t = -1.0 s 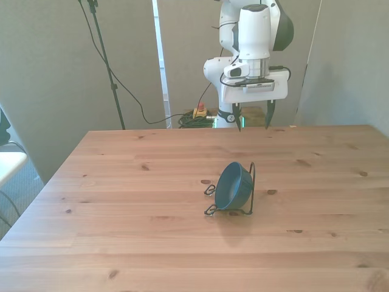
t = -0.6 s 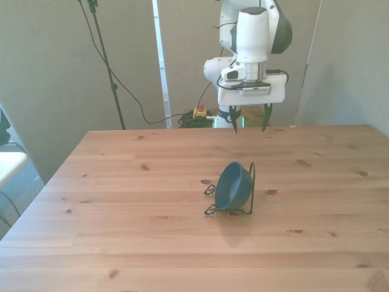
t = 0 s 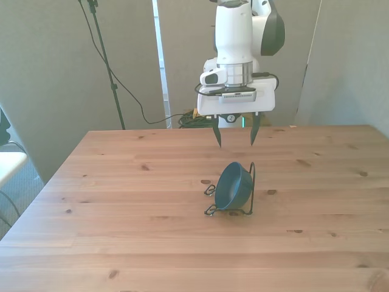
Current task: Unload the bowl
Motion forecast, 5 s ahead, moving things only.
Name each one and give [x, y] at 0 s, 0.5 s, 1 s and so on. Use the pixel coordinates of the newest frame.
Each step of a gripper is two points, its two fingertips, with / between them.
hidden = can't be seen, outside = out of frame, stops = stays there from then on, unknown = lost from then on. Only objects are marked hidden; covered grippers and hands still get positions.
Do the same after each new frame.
blue bowl: [233, 186] [233, 186] [233, 186] [233, 186] [233, 186] [233, 186] [233, 186] [232, 187] [227, 183] [222, 175] [221, 153]
gripper: [222, 144]/[251, 142] [222, 159]/[250, 152] [227, 170]/[252, 158] [231, 175]/[254, 161] [230, 182]/[253, 167] [228, 182]/[251, 166] [231, 181]/[249, 168] [236, 178]/[244, 172] [243, 174]/[244, 173] [236, 164]/[236, 164] [233, 140]/[233, 140]

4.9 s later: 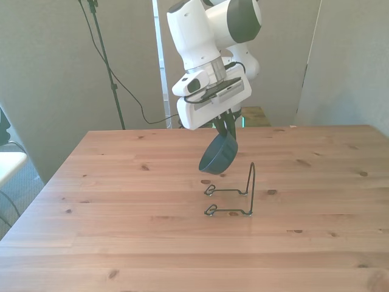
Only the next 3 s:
blue bowl: [219, 154] [232, 147] [227, 151] stops
gripper: [232, 143]/[232, 143] [242, 139]/[242, 139] [238, 145]/[238, 145] [240, 149]/[240, 149] [241, 151]/[241, 151] [238, 152]/[247, 150] [235, 142]/[253, 141]

